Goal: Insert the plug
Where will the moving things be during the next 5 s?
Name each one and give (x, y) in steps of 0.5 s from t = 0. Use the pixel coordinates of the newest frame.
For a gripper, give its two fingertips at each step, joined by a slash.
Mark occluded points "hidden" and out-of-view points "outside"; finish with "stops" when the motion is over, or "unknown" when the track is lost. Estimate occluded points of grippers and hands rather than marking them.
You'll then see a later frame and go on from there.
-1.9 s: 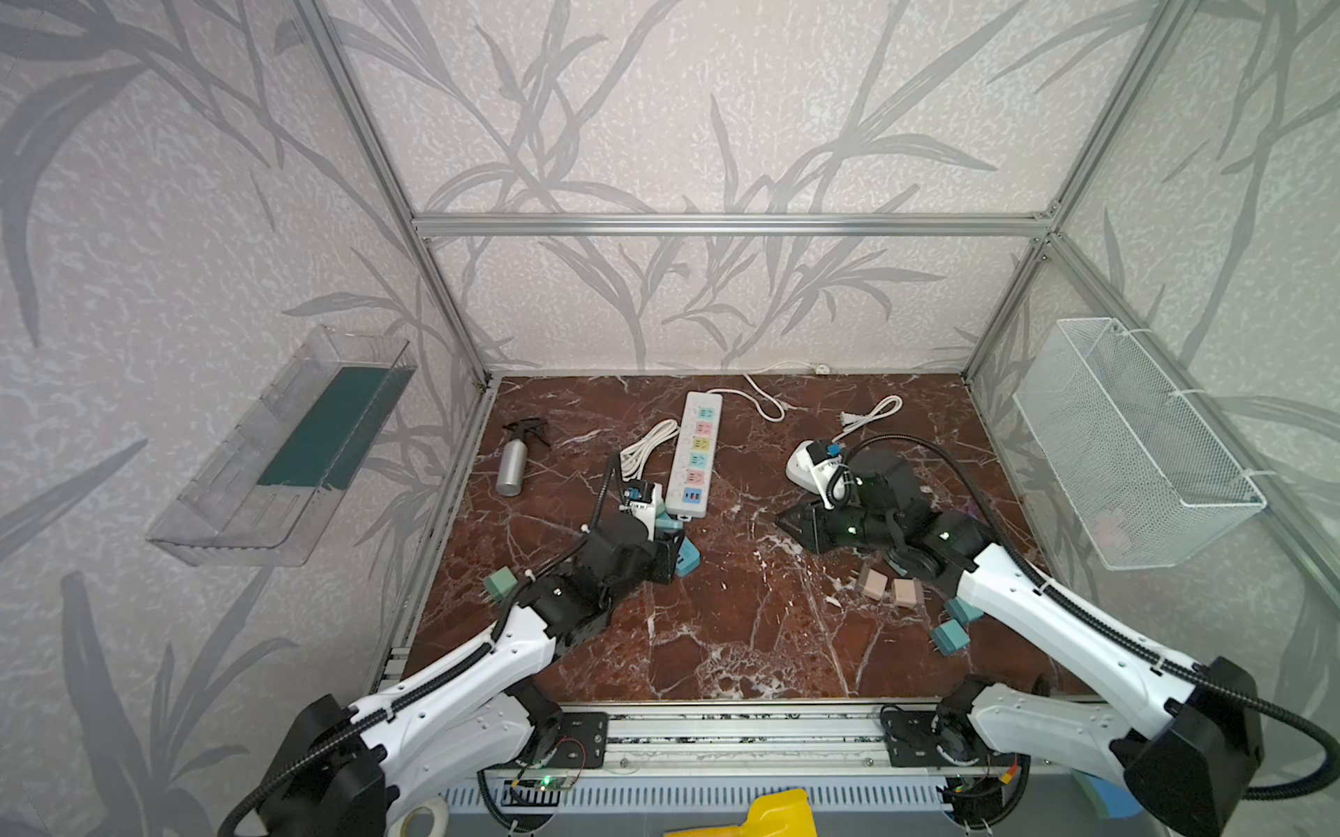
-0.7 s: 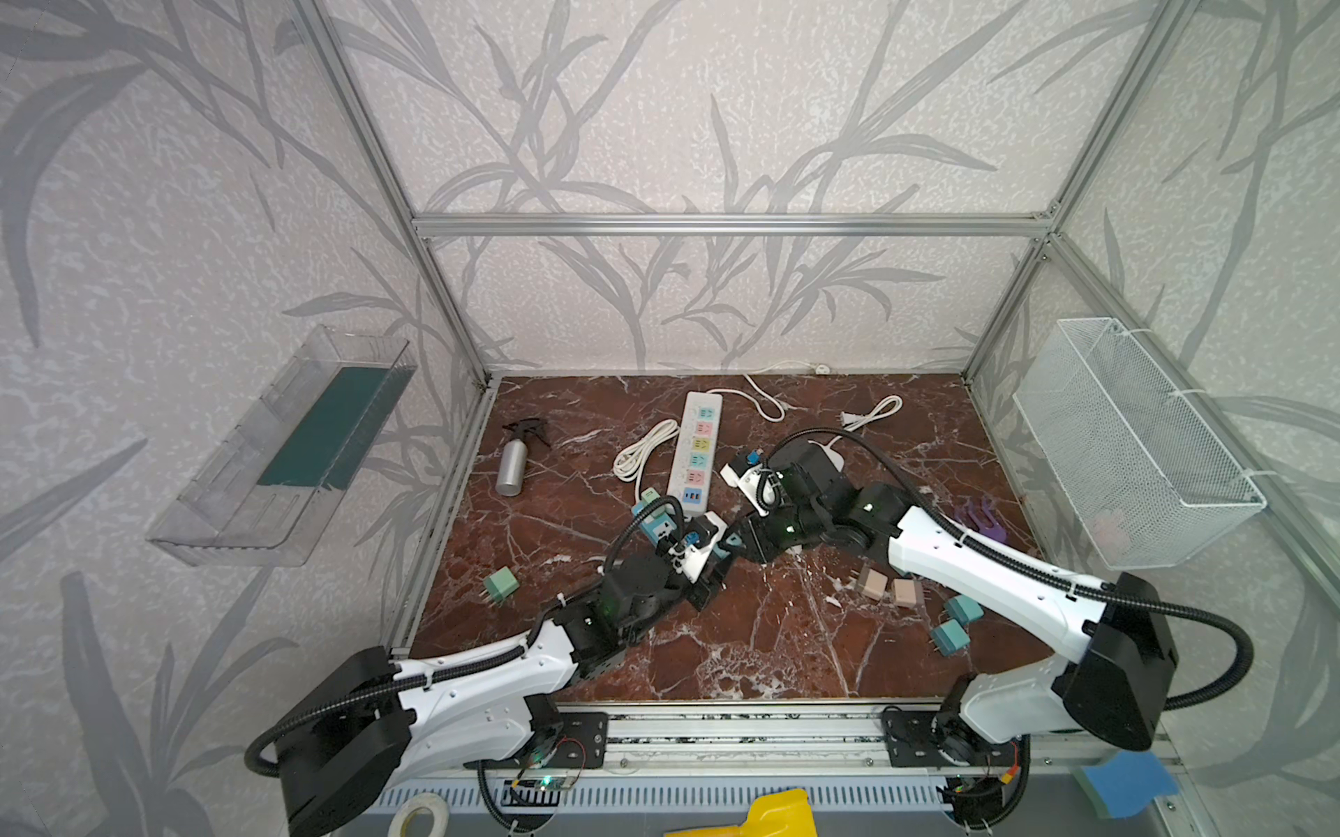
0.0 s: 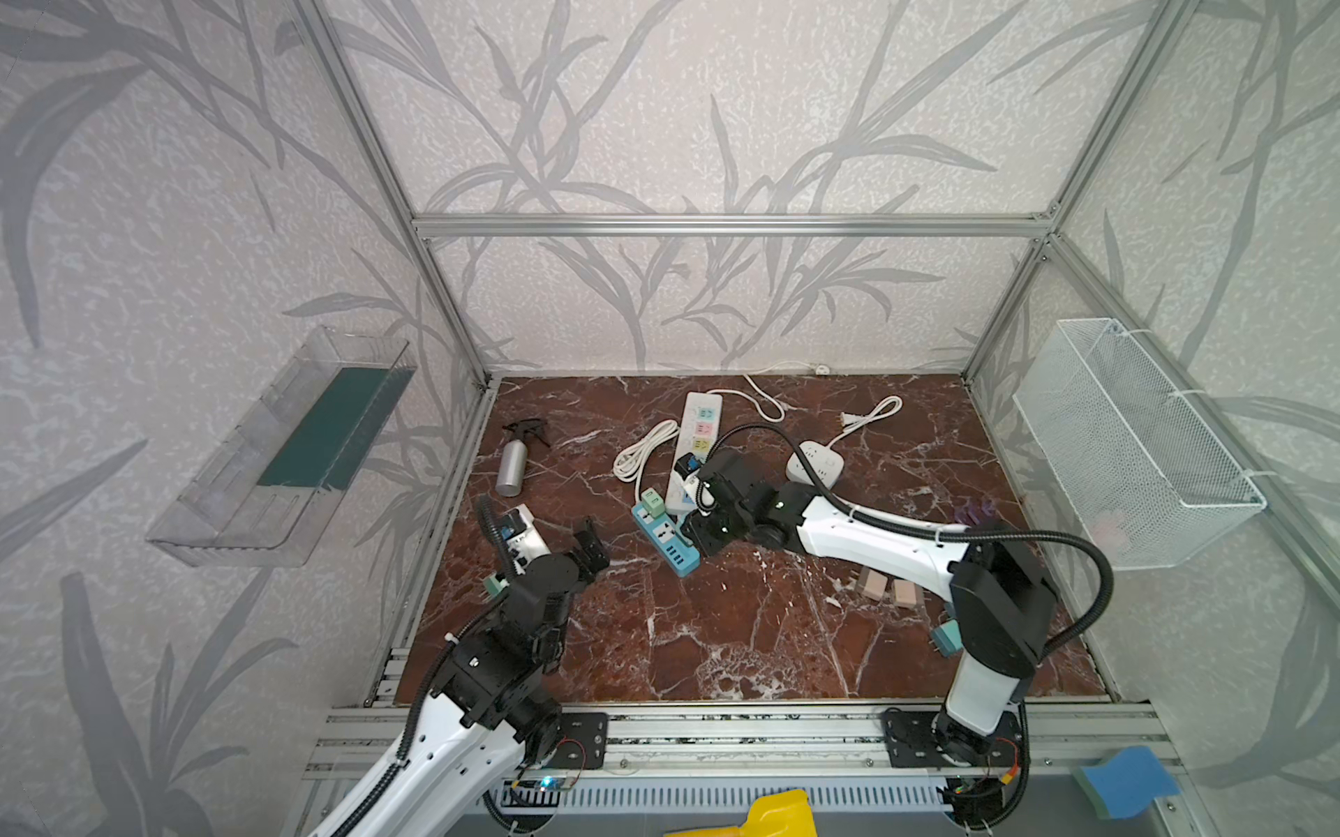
blue power strip: (666, 540) (666, 540) (666, 540) (661, 537) (643, 528) (618, 514) stops
green plug: (651, 502) (651, 502) (651, 502) (646, 500) hidden hidden hidden (601, 473) stops
left gripper: (586, 519)/(605, 550) (585, 522)/(604, 555) (584, 523)/(603, 557) (584, 524)/(603, 557) (582, 521)/(601, 555) (579, 514)/(598, 551) (572, 508)/(590, 546) (567, 508)/(586, 546) (569, 505)/(588, 543) (593, 498)/(615, 531) (661, 495)/(685, 507)
right gripper: (683, 523)/(693, 540) (672, 519)/(683, 535) (665, 517)/(676, 534) (656, 517)/(668, 534) (634, 511)/(647, 528) (606, 502)/(619, 519) (597, 500)/(609, 517) (601, 483)/(613, 504) (610, 483)/(622, 506) (642, 484)/(653, 508) (761, 505)/(769, 534)

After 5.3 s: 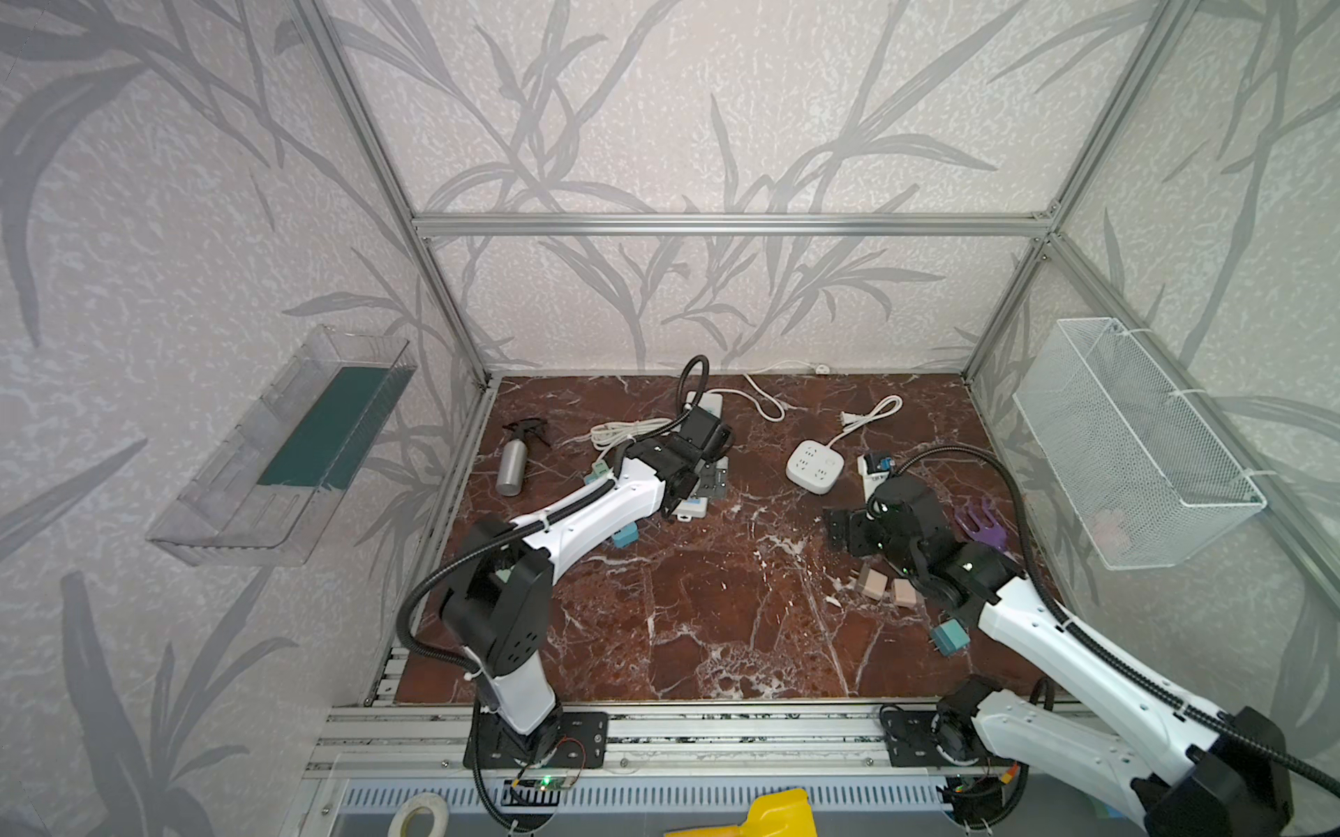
long white power strip: (693, 452) (693, 452) (696, 453) (705, 474) (715, 511) stops
left gripper: (697, 494)/(722, 494) (689, 495)/(725, 496) (680, 497)/(722, 498) (691, 520)/(732, 519) (706, 562)/(746, 559) (658, 570)/(689, 567) (587, 565)/(606, 565) (551, 565)/(574, 561) (528, 580)/(551, 578) (506, 595)/(529, 597) (505, 593)/(526, 595)
right gripper: (825, 517)/(831, 548) (818, 525)/(826, 560) (817, 525)/(825, 561) (815, 526)/(823, 561) (811, 529)/(820, 563) (808, 530)/(817, 565) (804, 531)/(815, 567) (792, 526)/(803, 561) (787, 523)/(797, 559) stops

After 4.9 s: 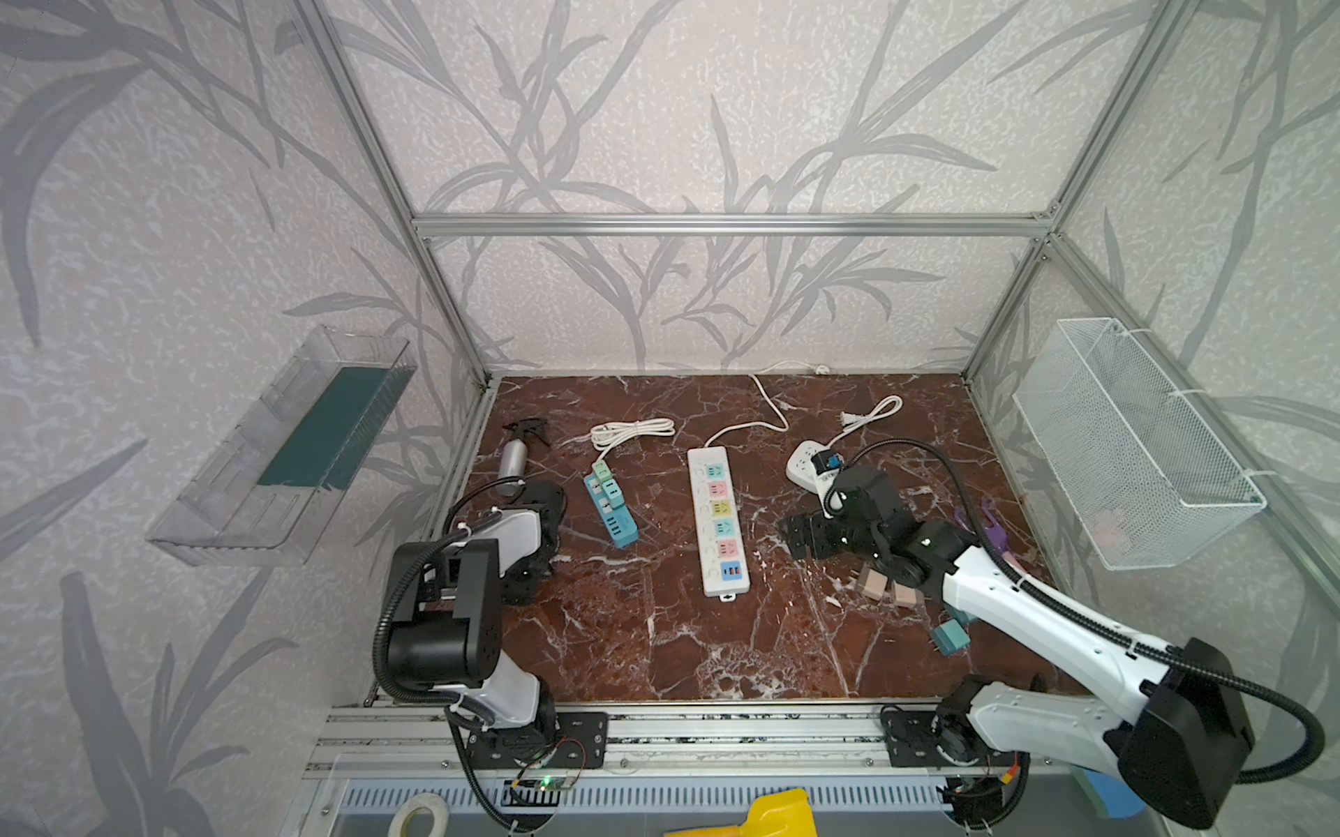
left gripper: (505, 594)/(526, 596) (507, 590)/(528, 592) (521, 588)/(542, 590) (515, 549)/(536, 549) (514, 543)/(532, 543) (491, 533)/(508, 533) (458, 537)/(475, 537) (448, 543)/(465, 543) (445, 545)/(462, 545) (455, 546)/(472, 546) (478, 544)/(497, 544)
right gripper: (783, 519)/(794, 555) (787, 517)/(798, 555) (789, 515)/(800, 552) (783, 510)/(795, 548) (779, 504)/(792, 539) (780, 496)/(795, 532) (787, 489)/(802, 525) (795, 487)/(812, 524) stops

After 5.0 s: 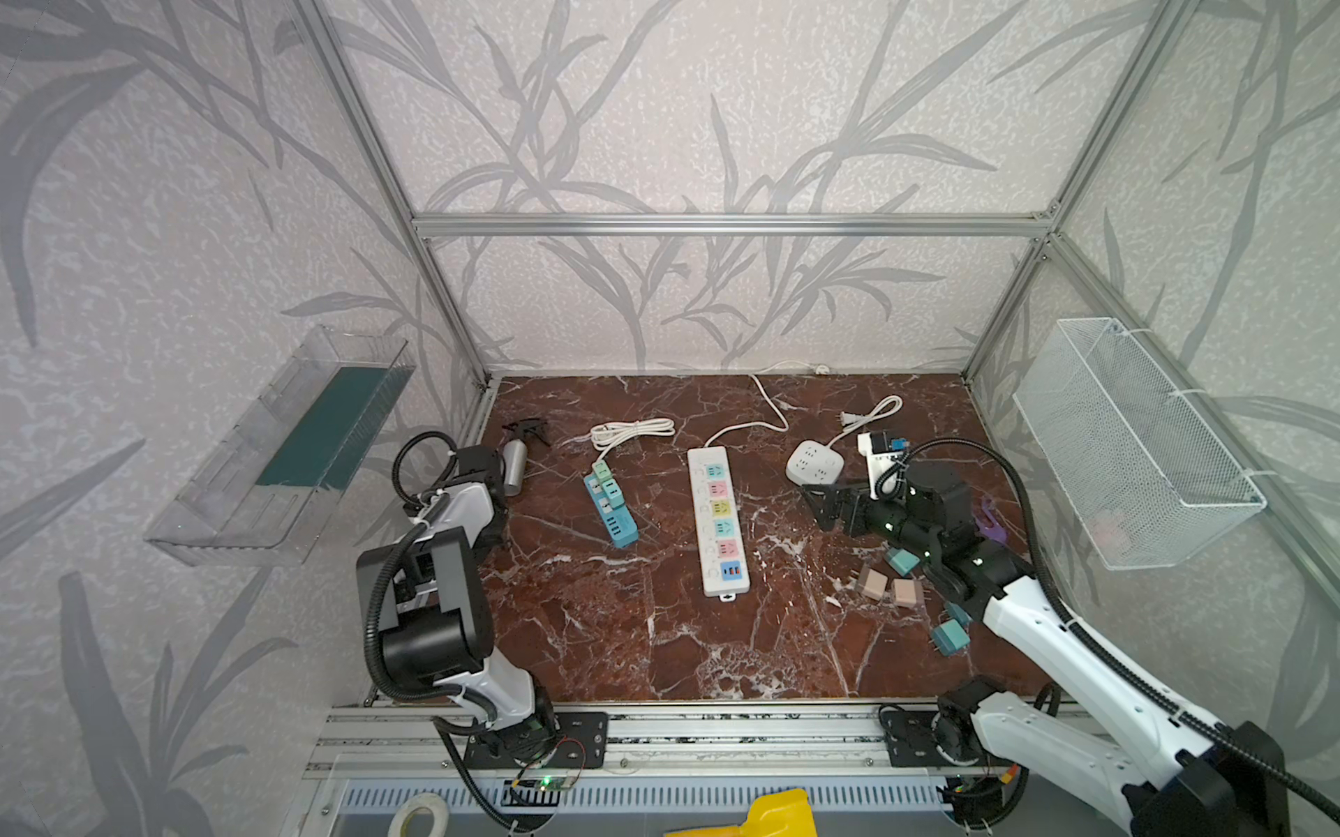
green plug: hidden hidden hidden hidden hidden hidden hidden hidden (699, 527) (734, 520) (751, 503)
left gripper: (479, 544)/(498, 544) (557, 574)/(576, 573) (612, 631)/(631, 629) (623, 665)/(642, 662) (629, 657)/(649, 654) (651, 630)/(671, 627) (671, 604)/(692, 602) (678, 587)/(699, 585) (688, 531)/(711, 539) (725, 518)/(744, 531) (731, 512)/(746, 534)
right gripper: (802, 488)/(821, 527) (808, 493)/(827, 535) (815, 507)/(833, 547) (817, 521)/(835, 560) (819, 531)/(838, 571) (825, 538)/(843, 578) (828, 544)/(847, 584) (823, 544)/(844, 584) (819, 517)/(844, 553) (780, 511)/(800, 540) (751, 502)/(766, 524)

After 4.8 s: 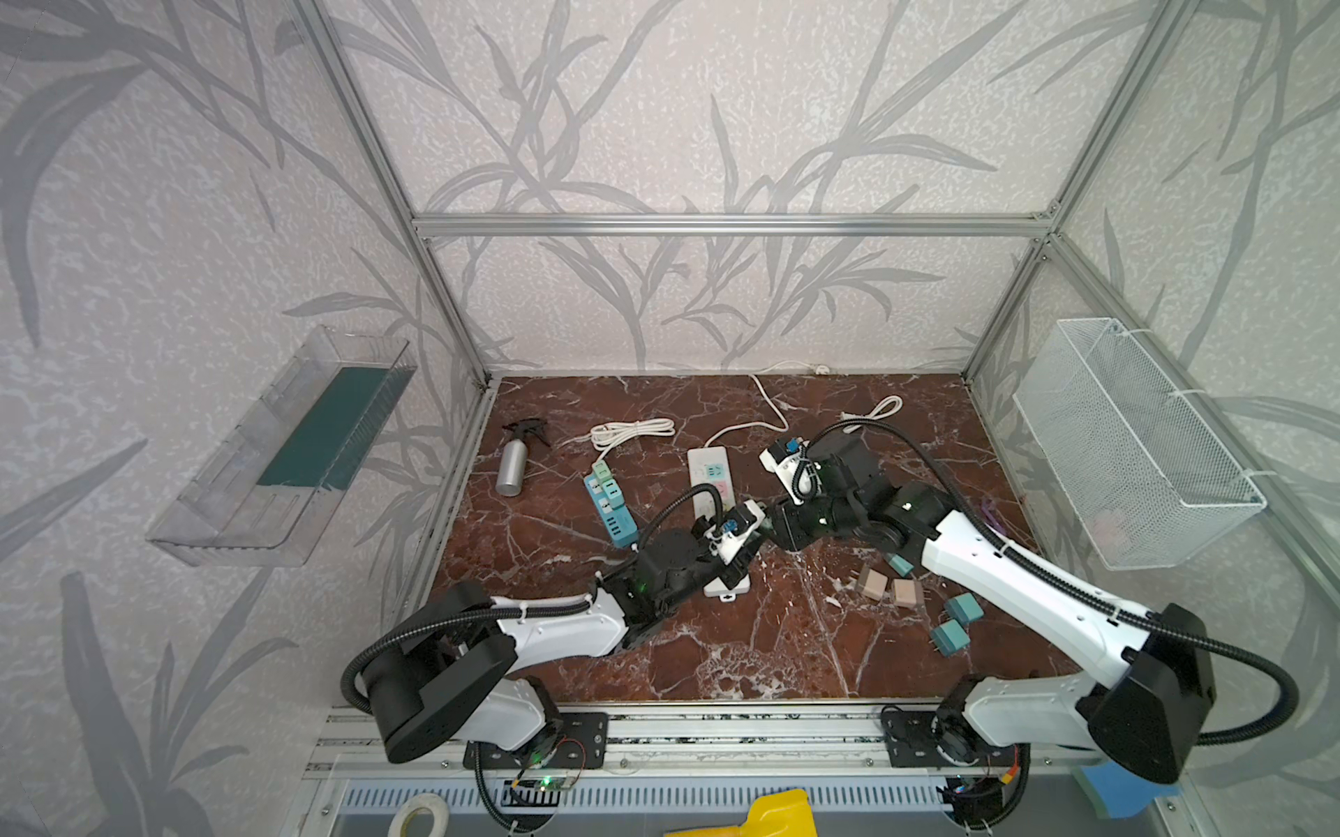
green plug: (756, 515) (741, 480) hidden hidden hidden hidden hidden hidden (706, 467) stops
left gripper: (747, 513)/(764, 529) (700, 510)/(710, 543) (653, 517)/(664, 557) (641, 529)/(651, 569) (647, 534)/(655, 573) (646, 533)/(655, 573) (645, 532)/(654, 573) (646, 532)/(655, 573) (649, 533)/(657, 573) (653, 534)/(659, 573) (683, 518)/(687, 556)
right gripper: (758, 515)/(775, 538) (737, 476)/(749, 496) (712, 457)/(722, 475) (696, 455)/(710, 470) (691, 460)/(710, 474) (690, 464)/(709, 478) (689, 469)/(708, 482) (691, 460)/(708, 473) (694, 443)/(710, 455) (701, 455)/(714, 469) (748, 444)/(757, 467)

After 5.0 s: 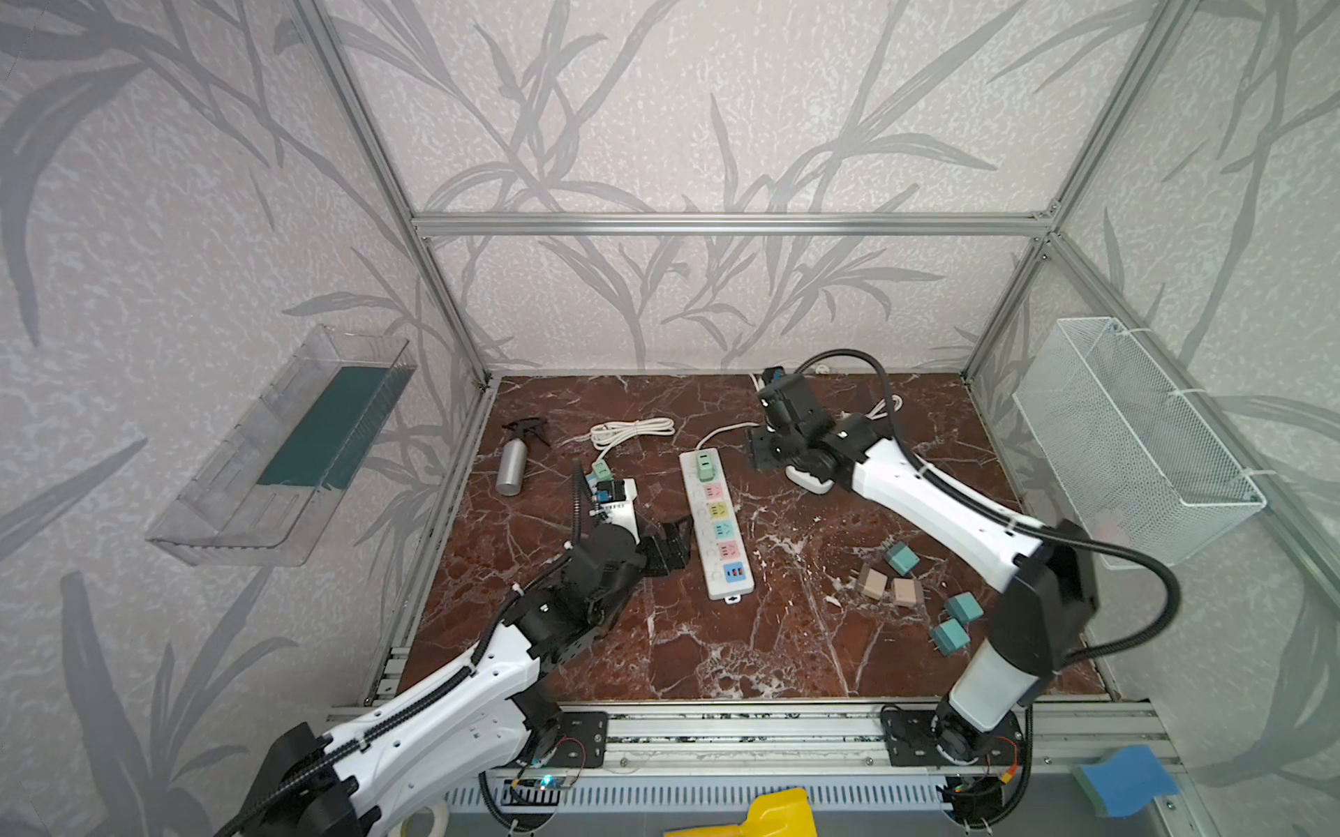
pink plug: (873, 584) (873, 584) hidden hidden hidden hidden hidden (806, 580) stops
left gripper: (685, 517)/(689, 555) (733, 515)/(722, 550) (746, 520)/(734, 554) (753, 522)/(738, 555) (755, 523)/(740, 555) (753, 523)/(740, 555) (755, 528)/(742, 560) (772, 555)/(756, 586) (790, 572)/(771, 598) (804, 573)/(796, 606) (806, 573)/(800, 603)
right gripper: (752, 444)/(760, 467) (871, 544)/(873, 573) (864, 569)/(870, 596) (861, 576)/(867, 602) (861, 577)/(867, 601) (854, 574)/(860, 597) (805, 569)/(813, 595) (839, 548)/(845, 578) (861, 546)/(867, 579) stops

